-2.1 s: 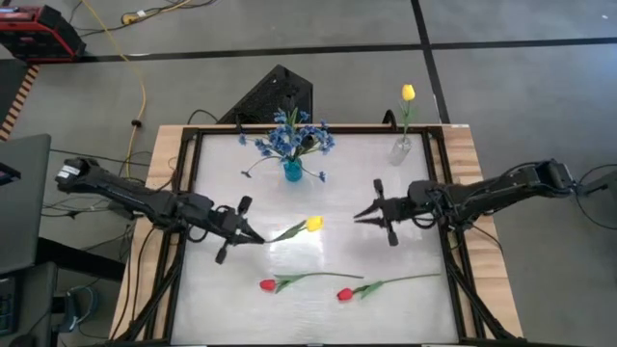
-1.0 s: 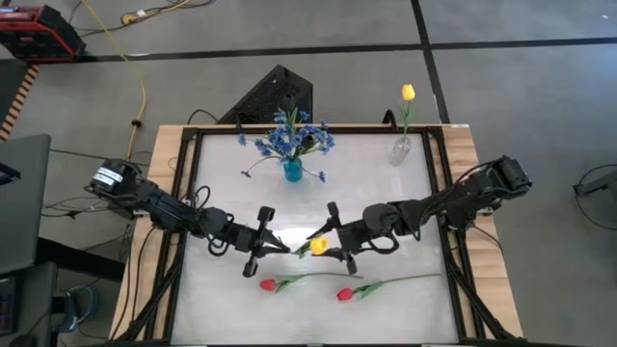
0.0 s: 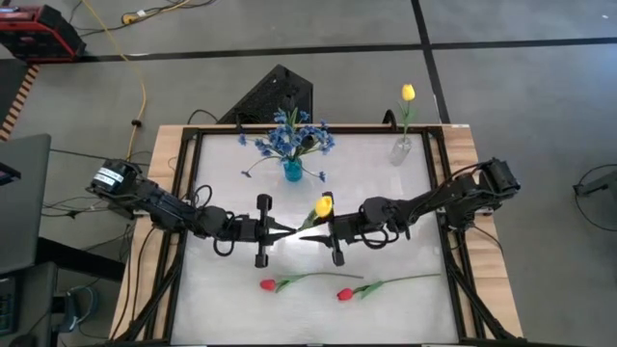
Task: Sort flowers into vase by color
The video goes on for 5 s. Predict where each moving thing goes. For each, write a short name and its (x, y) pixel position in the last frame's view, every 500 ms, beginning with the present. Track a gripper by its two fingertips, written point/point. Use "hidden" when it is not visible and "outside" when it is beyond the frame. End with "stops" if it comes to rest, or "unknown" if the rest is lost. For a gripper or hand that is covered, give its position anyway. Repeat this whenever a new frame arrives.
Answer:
yellow tulip: (310, 218) (307, 219) (304, 220) (328, 200) (370, 166) (406, 137) (415, 129) (424, 121) (426, 119) (432, 128) (434, 133)
robot's left gripper: (296, 231)/(296, 231) (297, 225)/(297, 225) (297, 224)/(297, 224) (298, 219)/(299, 223) (294, 215)/(295, 221) stops
robot's right gripper: (300, 238)/(299, 229) (300, 234)/(298, 225) (298, 227)/(298, 222) (308, 224)/(308, 223) (366, 196)/(366, 195) (405, 147)/(406, 147) (414, 134)/(414, 134) (417, 128)/(417, 128) (412, 131)/(413, 131) (415, 131)/(419, 129) (411, 141)/(420, 138)

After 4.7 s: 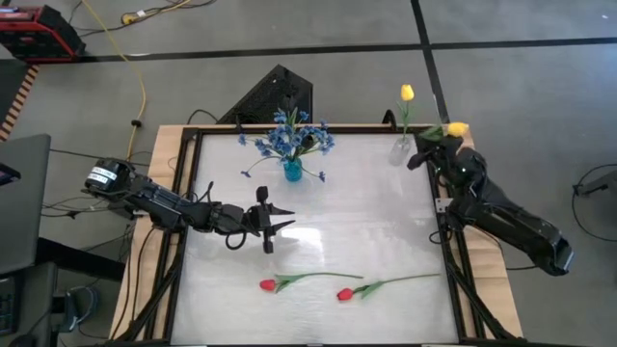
yellow tulip: (437, 133) (432, 132) (425, 128) (430, 135) (431, 143) (435, 136) stops
robot's right gripper: (415, 134)/(421, 132) (411, 142)/(421, 138) (405, 151)/(414, 146) (403, 166)/(412, 160) (379, 190)/(381, 183) (368, 226)/(365, 216) (378, 276)/(374, 266) (392, 294)/(388, 285) (391, 291)/(389, 285) stops

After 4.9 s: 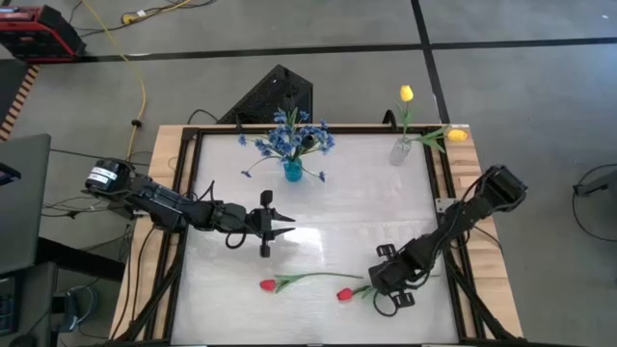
red tulip: (379, 285) (375, 280) (370, 276) (384, 179) (401, 132) (406, 118) (406, 113) (400, 115) (395, 119) (400, 118) (405, 134)
robot's right gripper: (388, 287)/(386, 281) (387, 281)/(386, 277) (373, 272)/(373, 272) (386, 173)/(386, 173) (402, 125)/(402, 125) (411, 116)/(411, 116) (410, 113)/(410, 113) (403, 115)/(403, 115) (399, 122)/(401, 120) (404, 125)/(406, 123) (407, 138)/(410, 136)

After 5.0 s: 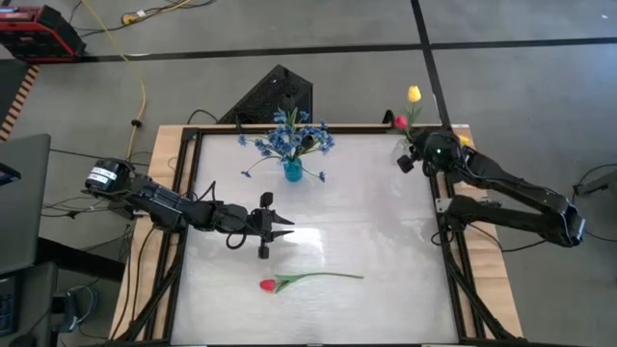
red tulip: (303, 280) (303, 280) (303, 280) (303, 280) (303, 280) (303, 280) (303, 280) (302, 279) (318, 275) (344, 228) (393, 157)
robot's right gripper: (407, 138)/(410, 136) (407, 145)/(409, 142) (407, 146)/(409, 143) (385, 181)/(385, 178) (335, 250)/(334, 246) (314, 275)/(312, 271) (312, 278)/(309, 265) (313, 279)/(311, 269) (323, 271)/(323, 271) (345, 229)/(345, 229) (396, 157)/(396, 157)

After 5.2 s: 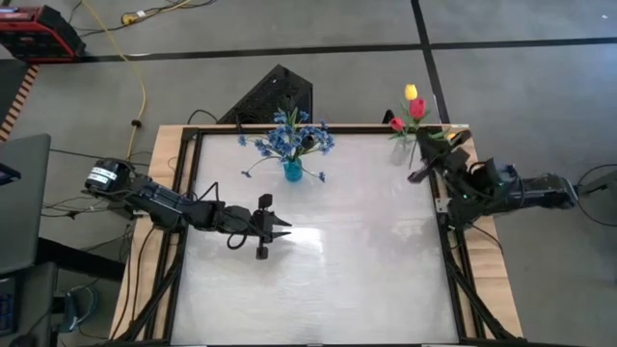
red tulip: (415, 128) (440, 107) (431, 105) (423, 104) (415, 103) (409, 104) (405, 108) (403, 134) stops
robot's left gripper: (292, 226)/(291, 232) (292, 225)/(291, 231) (268, 209)/(268, 215) (265, 208)/(265, 214) (265, 208)/(265, 214) (265, 208)/(265, 214) (265, 208)/(265, 214) (265, 208)/(265, 214) (265, 207)/(265, 213) (264, 210)/(264, 216) (250, 203)/(250, 209)
robot's right gripper: (413, 134)/(413, 134) (435, 111)/(435, 111) (429, 107)/(430, 107) (421, 105)/(421, 105) (418, 106)/(419, 106) (411, 109)/(413, 109) (409, 111)/(414, 109) (405, 119)/(414, 115) (398, 121)/(407, 115) (384, 164)/(388, 155) (381, 203)/(382, 199)

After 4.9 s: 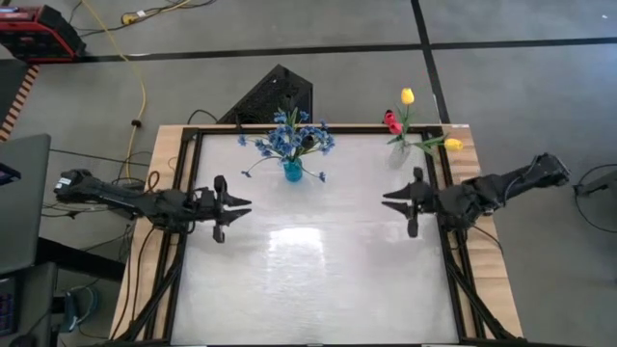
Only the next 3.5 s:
robot's left gripper: (251, 204)/(251, 210) (250, 204)/(250, 210) (250, 208)/(250, 214) (250, 208)/(250, 213) (251, 211)/(251, 217) (246, 219)/(246, 224) stops
robot's right gripper: (383, 202)/(384, 195) (382, 208)/(382, 208) (383, 208)/(383, 208) (383, 203)/(382, 201) stops

